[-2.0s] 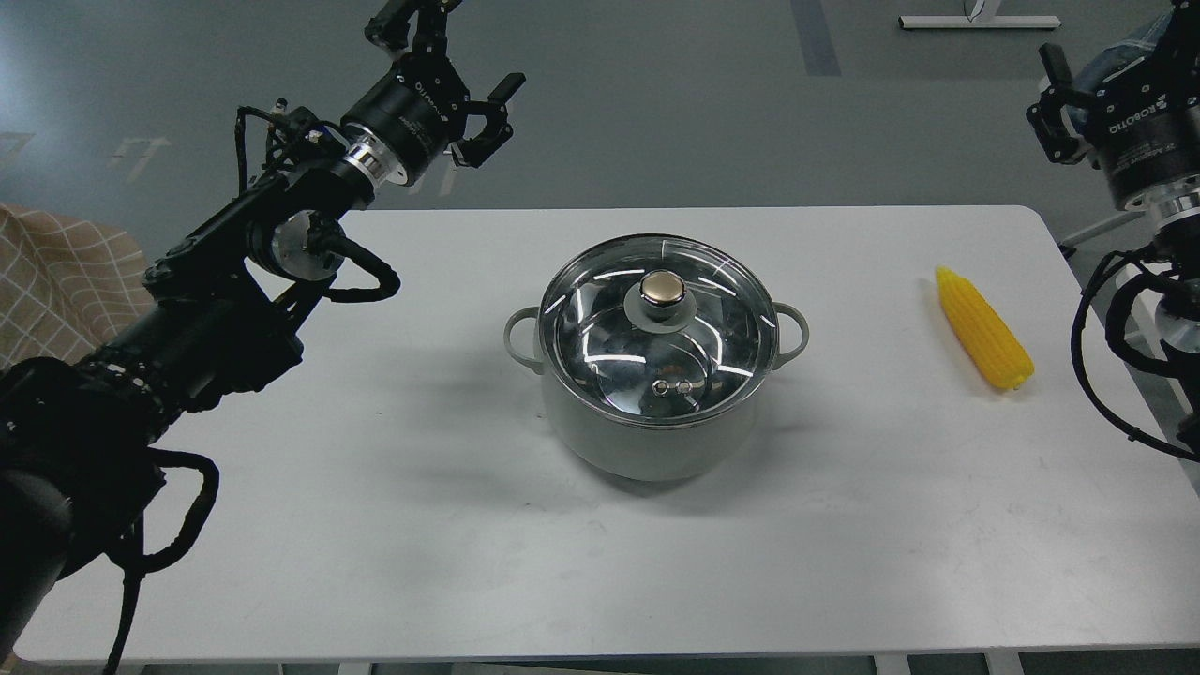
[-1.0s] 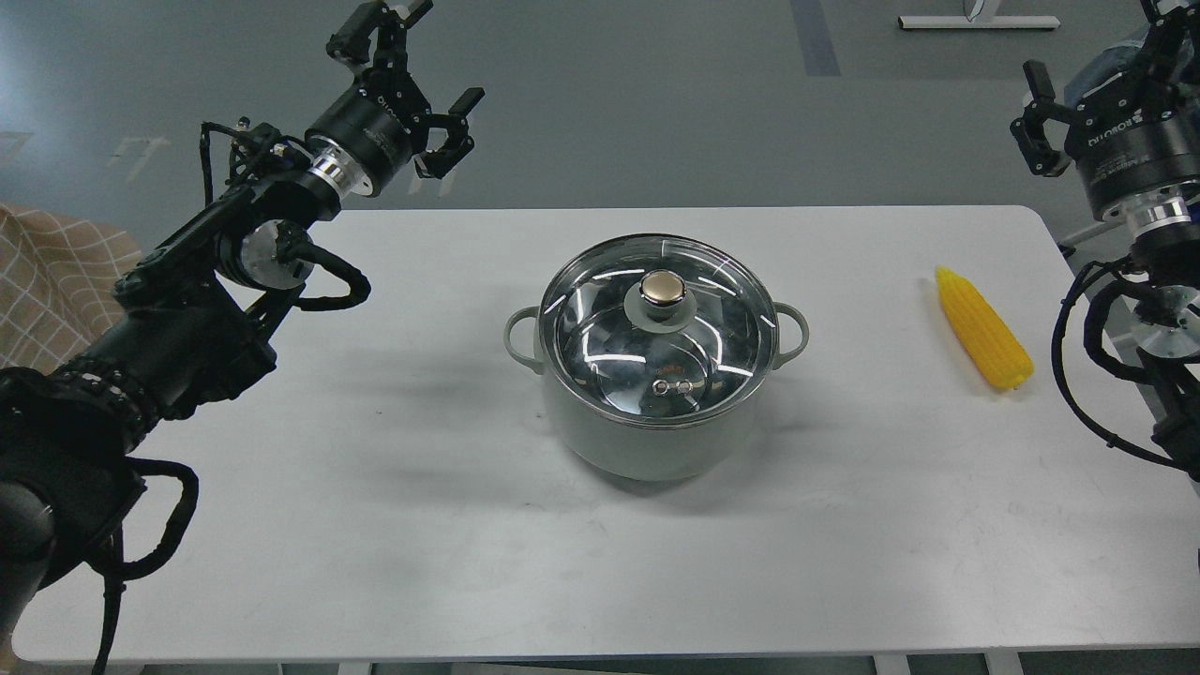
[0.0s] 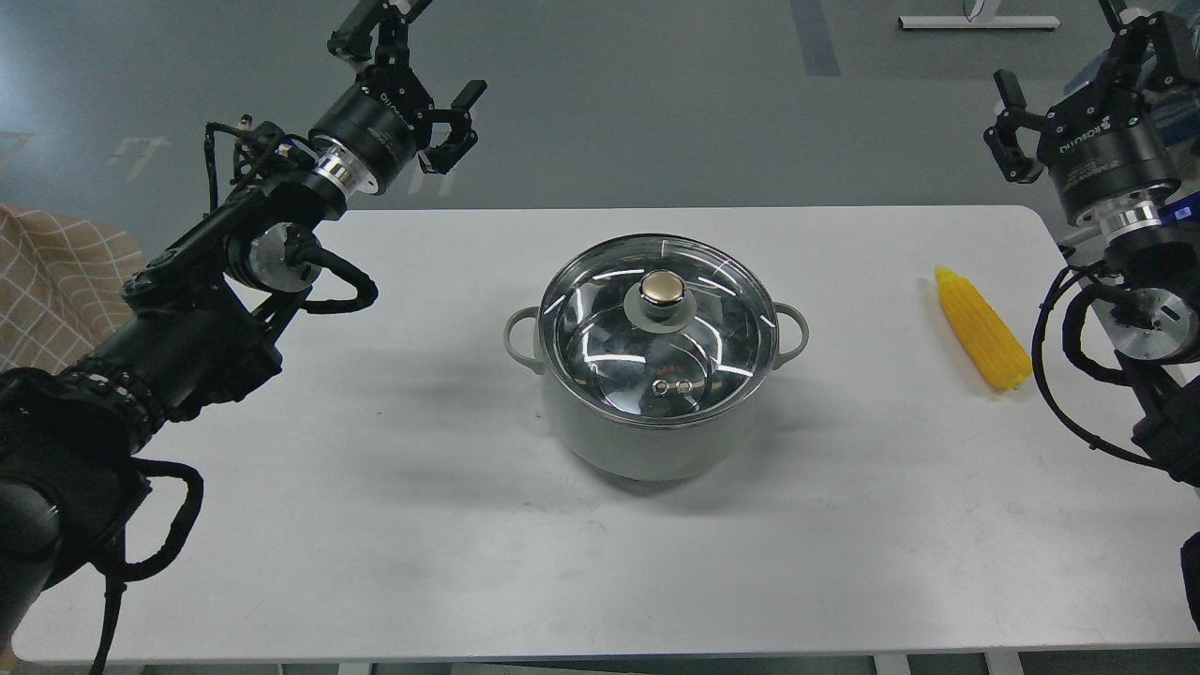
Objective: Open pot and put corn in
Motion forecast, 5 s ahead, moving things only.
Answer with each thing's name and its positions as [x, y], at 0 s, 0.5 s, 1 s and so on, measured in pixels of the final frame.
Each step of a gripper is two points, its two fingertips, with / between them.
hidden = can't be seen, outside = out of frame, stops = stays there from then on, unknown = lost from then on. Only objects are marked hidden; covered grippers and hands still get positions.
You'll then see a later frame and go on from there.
glass pot lid: [658, 326] [658, 326] [658, 326] [658, 326] [658, 325] [508, 250] [358, 232] [321, 319] [317, 358] [322, 371] [319, 383]
robot's left gripper: outside/[476, 78] outside/[606, 8] [742, 251]/[701, 175] [705, 317]/[670, 253] [681, 286]/[681, 286] [655, 168]/[655, 168] [367, 185]/[367, 185] [316, 282]/[316, 282] [329, 319]/[327, 318] [339, 342]/[309, 326] [341, 356]/[289, 330]
robot's right gripper: outside/[1010, 67] outside/[1042, 56] outside/[1041, 68] outside/[1054, 66] outside/[1054, 65] outside/[1062, 65] outside/[1073, 71] [1178, 8]/[1072, 81] [1171, 13]/[1067, 86] stops

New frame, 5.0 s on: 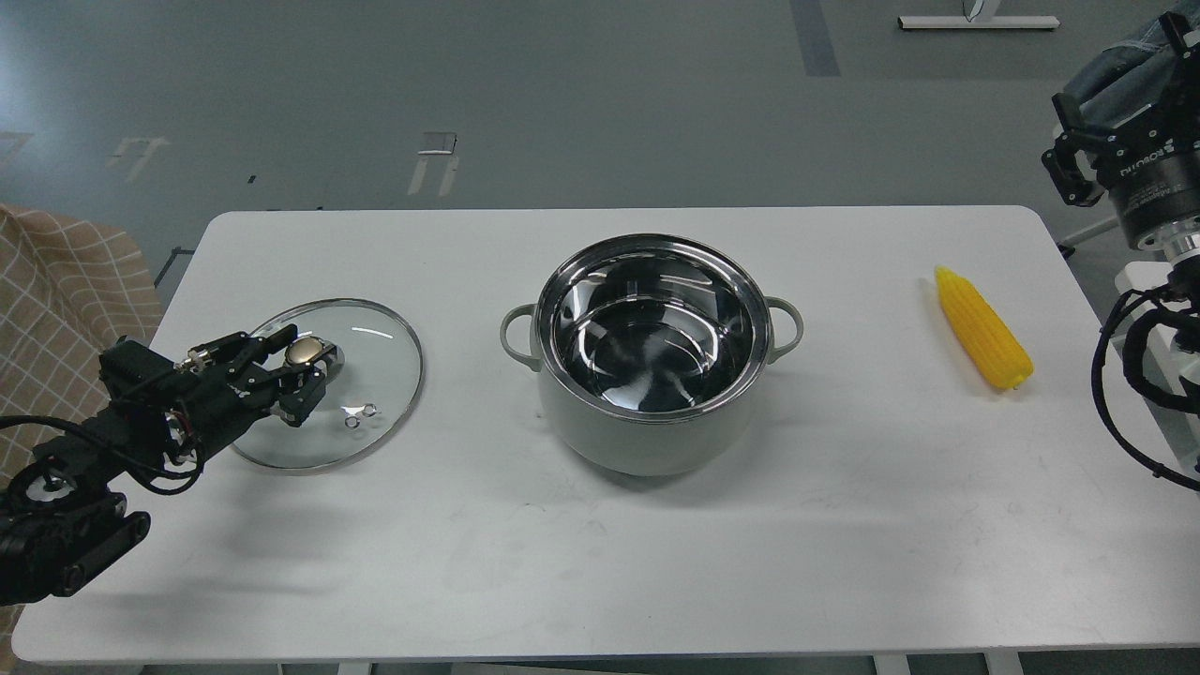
yellow corn cob: [984, 330] [984, 330] [984, 330] [984, 330] [984, 330] [984, 330] [977, 325] [956, 300] [860, 220] [740, 215] [666, 290]
robot's left gripper: [341, 356]/[288, 330] [311, 242]/[250, 230] [304, 14]/[311, 85] outside/[381, 65] outside/[387, 66] outside/[389, 67] outside/[392, 61] outside/[397, 62] outside/[398, 61] outside/[403, 61] outside/[410, 60]
robot's right gripper: [1174, 19]/[1069, 91] [1181, 20]/[1076, 92] [1187, 11]/[1145, 94] [984, 245]/[1044, 257] [969, 320]/[1038, 315] [970, 334]/[1038, 328] [979, 351]/[1002, 349] [966, 340]/[967, 340] [872, 238]/[874, 238] [778, 248]/[780, 246] [701, 324]/[705, 319]

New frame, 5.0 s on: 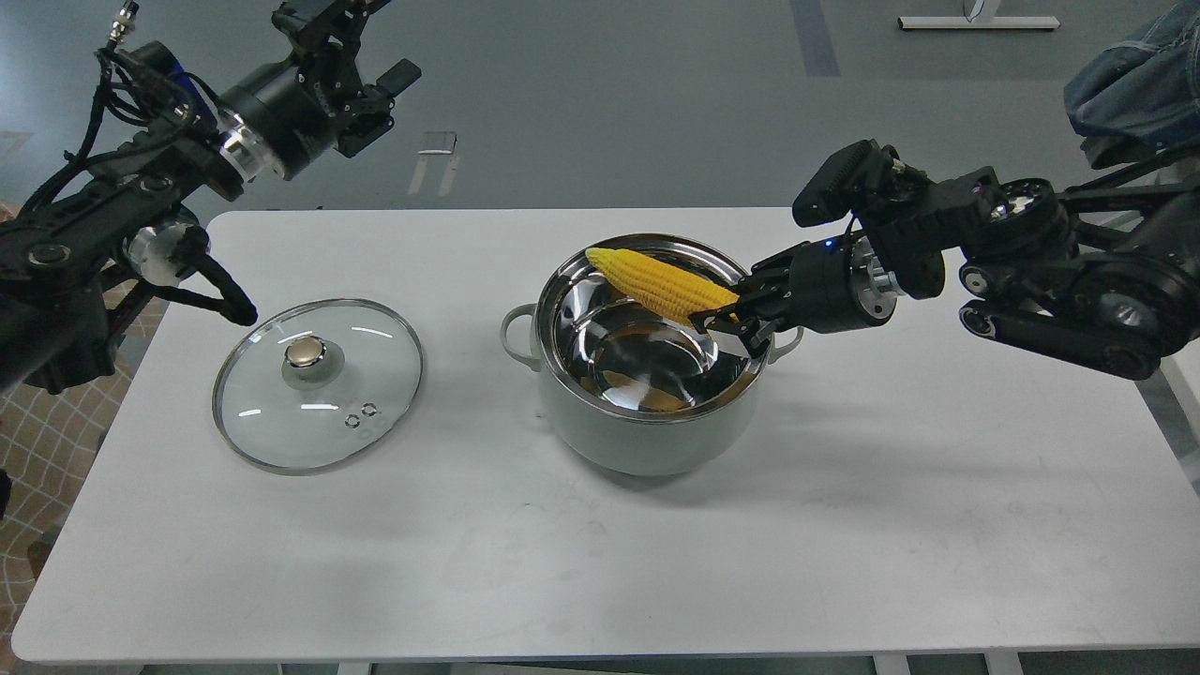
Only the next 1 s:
yellow corn cob: [666, 289] [666, 315] [653, 358]
robot's right gripper: [703, 323]/[706, 318] [696, 353]/[714, 331] [684, 364]/[726, 314]

